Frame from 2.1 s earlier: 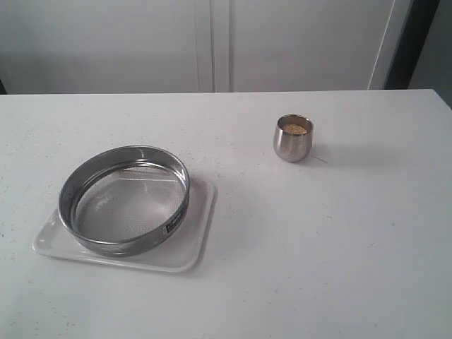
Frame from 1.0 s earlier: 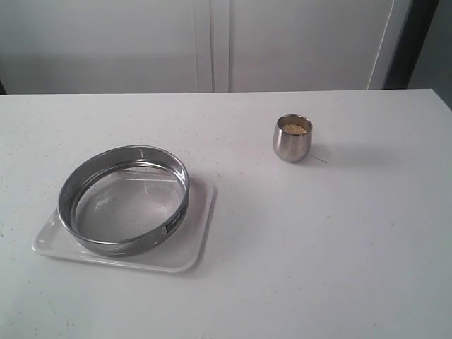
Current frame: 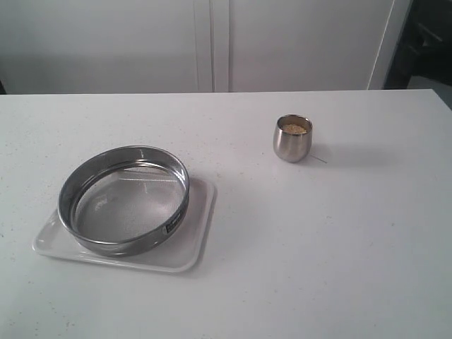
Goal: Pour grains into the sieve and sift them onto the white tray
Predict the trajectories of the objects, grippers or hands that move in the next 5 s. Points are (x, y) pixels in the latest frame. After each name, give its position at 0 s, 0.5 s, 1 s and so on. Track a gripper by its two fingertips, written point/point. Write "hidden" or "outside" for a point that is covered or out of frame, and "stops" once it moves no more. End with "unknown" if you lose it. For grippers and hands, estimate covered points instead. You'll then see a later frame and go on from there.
small steel cup: (293, 138) (293, 138) (293, 138) (293, 138) (293, 138) (293, 138) (293, 138) (293, 138) (292, 139) (292, 139) (292, 121)
robot's right gripper: (419, 5)/(419, 5) (362, 29)/(362, 29) (330, 71)/(334, 71) (292, 87)/(342, 79) (280, 91)/(328, 82) (269, 111)/(313, 101) (263, 132)/(306, 119) (262, 139)/(303, 126) (268, 140)/(299, 130) (269, 140)/(299, 130) (268, 122)/(300, 110)

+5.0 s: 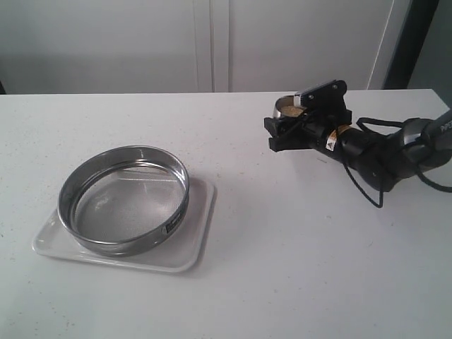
small steel cup: (292, 121) (280, 118) (268, 114) (232, 129) (187, 146) (160, 148) (148, 146) (143, 143) (145, 150) (144, 144) (141, 141)
robot's right gripper: (268, 122)/(300, 110) (268, 117)/(300, 101) (249, 122)/(279, 99) (195, 147)/(225, 119) (160, 166)/(191, 132) (136, 171)/(166, 130) (125, 175)/(147, 128) (134, 164)/(142, 115) (143, 174)/(135, 127) (147, 169)/(135, 123) (148, 170)/(130, 127)

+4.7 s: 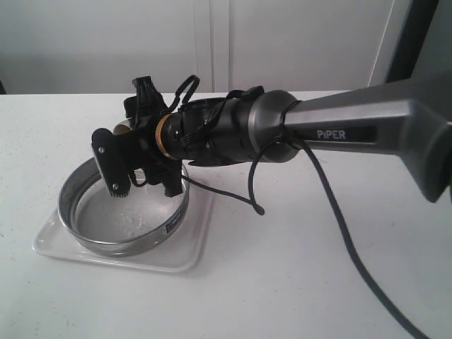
small steel cup: (140, 136) (142, 144) (143, 144) (143, 143) (143, 142) (143, 141) (141, 140) (140, 139) (136, 139) (127, 138) (123, 132)
robot's right gripper: (144, 163)/(131, 117) (149, 170)/(129, 128) (153, 168)/(129, 129) (155, 165)/(127, 129) (155, 163)/(126, 128) (156, 161)/(124, 128) (161, 155)/(125, 127) (165, 148)/(127, 124) (151, 152)/(107, 133) (151, 148)/(104, 138) (138, 143)/(92, 126)

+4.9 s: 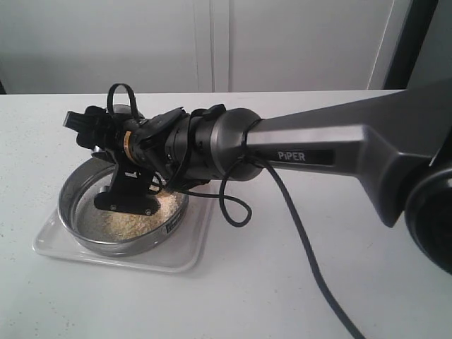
small steel cup: (121, 134) (129, 125) (130, 120) (131, 117) (150, 116) (198, 118) (246, 120) (295, 126) (345, 132) (340, 161) (328, 174)
robot's right gripper: (138, 142)/(90, 127) (148, 135)/(105, 112) (129, 139)/(109, 93) (114, 125)/(133, 75) (137, 128)/(177, 92) (182, 135)/(223, 100) (217, 126)/(262, 93) (254, 139)/(298, 110) (313, 130)/(365, 119) (308, 163)/(356, 151) (296, 180)/(339, 165)

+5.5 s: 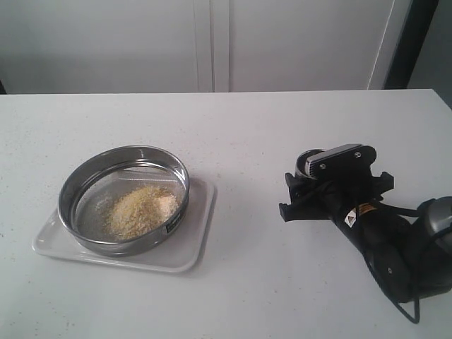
small steel cup: (318, 179) (316, 186) (315, 191) stops
robot's right gripper: (289, 178)/(331, 165) (286, 190)/(326, 177) (286, 190)/(326, 177) (284, 196)/(328, 182) (291, 192)/(338, 178) (295, 172)/(343, 159) (324, 176)/(324, 176) (377, 211)/(377, 211) (434, 205)/(435, 205) (437, 188)/(437, 188) (425, 186)/(425, 186)

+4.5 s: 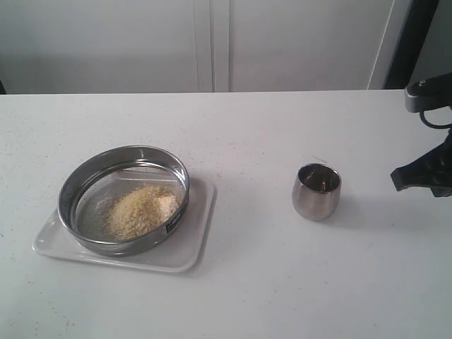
robot's left gripper: outside outside outside outside outside outside (12, 159)/(15, 159) (24, 157)/(38, 158) (31, 154)/(65, 155) (58, 164)/(90, 170) (66, 174)/(97, 179)
robot's right gripper: (437, 188)/(437, 188) (425, 187)/(425, 187) (426, 177)/(426, 177) stops

